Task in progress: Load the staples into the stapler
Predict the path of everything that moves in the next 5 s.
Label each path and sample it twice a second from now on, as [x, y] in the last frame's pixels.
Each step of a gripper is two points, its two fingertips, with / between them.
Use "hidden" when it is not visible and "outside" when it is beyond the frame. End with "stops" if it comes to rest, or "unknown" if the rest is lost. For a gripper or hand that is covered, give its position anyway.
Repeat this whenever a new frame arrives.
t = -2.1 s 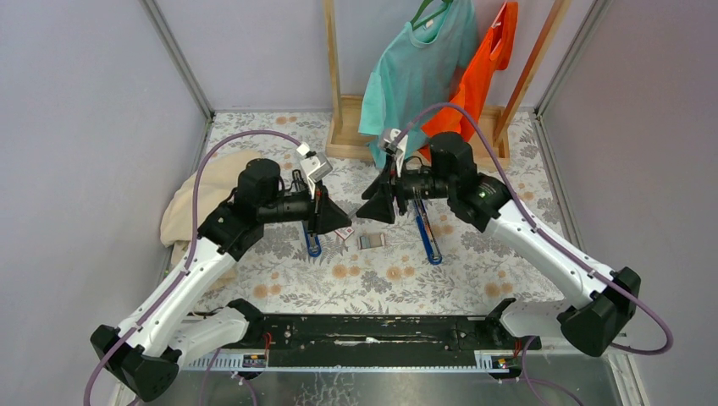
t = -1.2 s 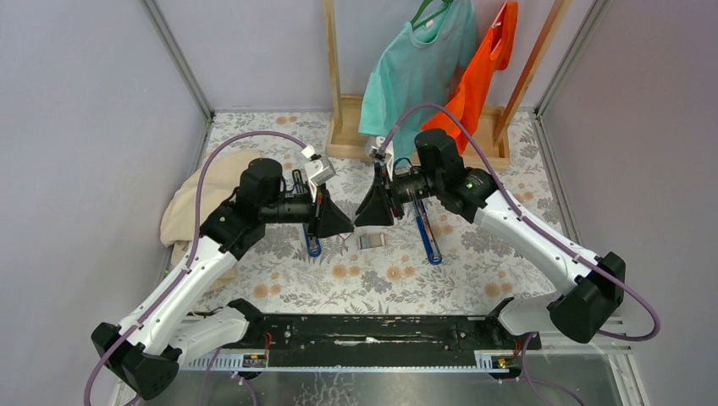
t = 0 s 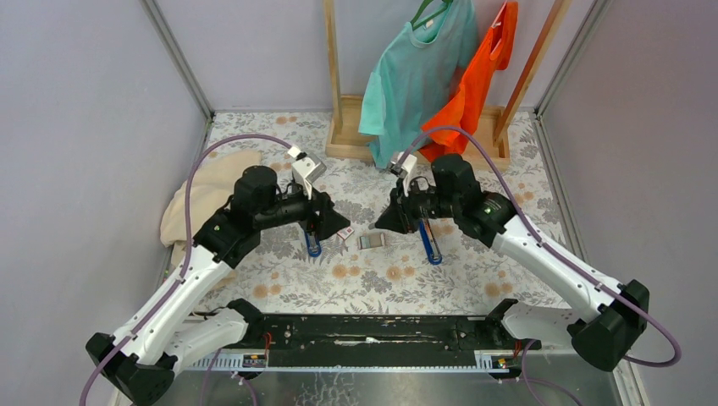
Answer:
robot's left gripper: [335, 205]/[350, 221] [288, 185]/[320, 192] [270, 182]/[304, 183] [267, 183]/[302, 183] [267, 183]/[301, 183] [267, 183]/[301, 183] [266, 183]/[300, 183] [266, 183]/[300, 183] [266, 183]/[300, 183] [266, 183]/[300, 183] [272, 185]/[305, 184]
robot's right gripper: [376, 223]/[378, 220] [411, 227]/[414, 225] [427, 227]/[431, 226] [430, 230]/[434, 229] [429, 229]/[433, 228] [430, 230]/[433, 229] [431, 230]/[435, 229] [431, 232]/[434, 231] [430, 232]/[434, 231] [427, 237]/[437, 234] [417, 233]/[433, 229]

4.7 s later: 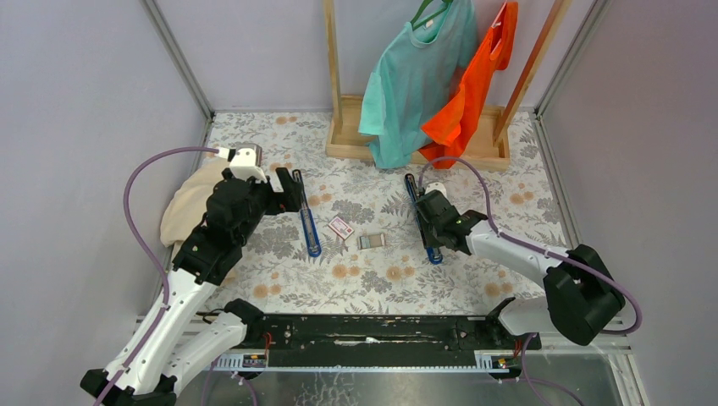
blue stapler, opened flat: [306, 213] [306, 213] [306, 213] [312, 213] [328, 213] [342, 215] [348, 216] [345, 217] stops
red and white staple box: [341, 228] [341, 228] [341, 228] [343, 227] [349, 226] [357, 225] [363, 224] stops
robot's left gripper: [266, 183]/[300, 182] [284, 194]/[314, 188] [294, 224]/[320, 213] [299, 233]/[315, 226] [320, 230]/[329, 227] [346, 234]/[355, 231] [344, 237]/[356, 232] [335, 240]/[352, 234] [322, 250]/[345, 243] [335, 252]/[356, 244] [338, 254]/[359, 245]
robot's right gripper: [428, 239]/[440, 235] [400, 232]/[417, 227] [383, 233]/[401, 227] [387, 239]/[405, 233] [390, 242]/[408, 236] [391, 242]/[409, 236] [385, 243]/[403, 237] [374, 237]/[390, 232] stops

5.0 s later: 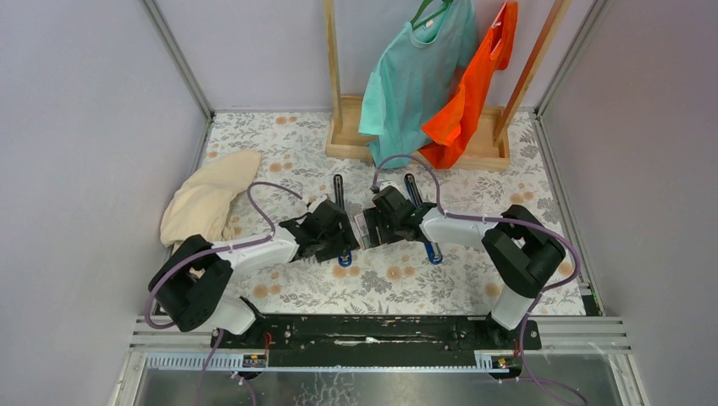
robot's left gripper: [337, 254]/[359, 245] [308, 238]/[335, 225] [267, 197]/[299, 187] [282, 218]/[312, 209] [299, 237]/[326, 227] [306, 241]/[332, 230] [310, 241]/[335, 230] [317, 248]/[341, 236] [332, 254]/[354, 242] [347, 258]/[368, 248] [322, 245]/[344, 232]
robot's right gripper: [372, 240]/[392, 234] [372, 240]/[392, 233] [377, 239]/[392, 234] [382, 242]/[397, 235] [371, 236]/[382, 231] [372, 240]/[378, 238] [372, 242]/[378, 239] [373, 240]/[376, 239] [373, 231]/[377, 230] [374, 232]/[377, 231] [359, 234]/[362, 232]

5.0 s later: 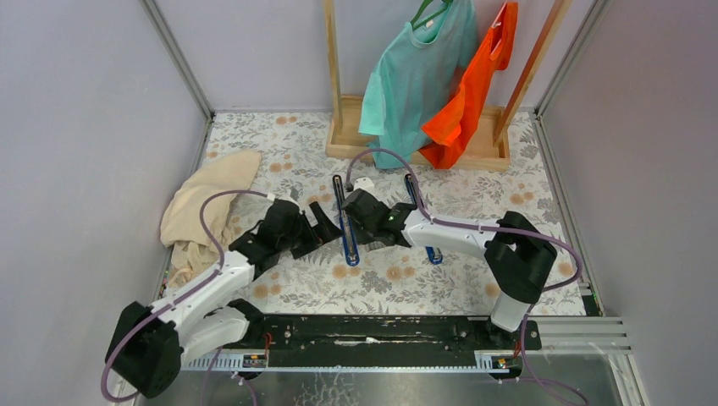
robot's left gripper: [320, 245]/[343, 232] [285, 216]/[313, 204] [245, 204]/[278, 193] [238, 207]/[271, 195] stops

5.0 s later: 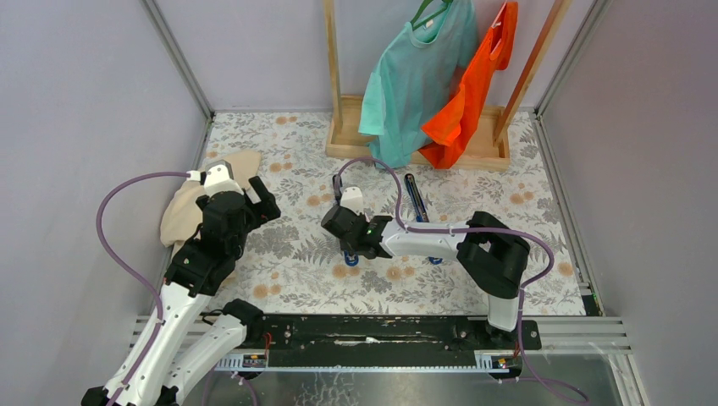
robot's right gripper: [345, 237]/[351, 236] [342, 234]/[352, 231] [348, 223]/[359, 220] [347, 230]/[358, 227] [348, 237]/[359, 234] [349, 246]/[360, 242] [350, 235]/[362, 232] [348, 230]/[359, 227] [349, 234]/[360, 231] [349, 242]/[361, 238] [351, 242]/[364, 237]

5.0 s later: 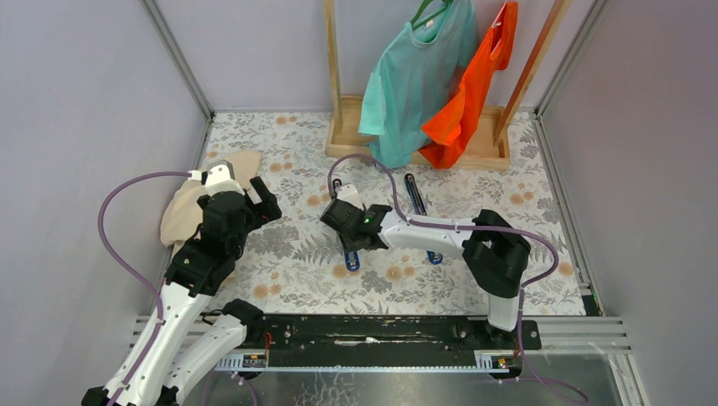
silver staple strip: hidden hidden hidden hidden hidden hidden hidden [363, 206] [353, 198] [346, 195] [343, 196]
robot's left gripper: [240, 207]/[273, 196] [240, 207]/[273, 196] [241, 207]/[274, 195] [241, 207]/[274, 196] [242, 206]/[275, 195] [258, 205]/[290, 197] [286, 207]/[314, 201] [314, 204]/[335, 202] [330, 199]/[341, 200] [339, 201]/[343, 201] [341, 200]/[342, 199]
robot's right gripper: [351, 242]/[364, 236] [378, 238]/[387, 235] [378, 235]/[384, 233] [380, 238]/[383, 236] [381, 238]/[381, 238] [384, 235]/[384, 235] [377, 218]/[377, 218] [368, 203]/[368, 203] [354, 190]/[354, 190] [347, 191]/[347, 191] [344, 193]/[344, 193]

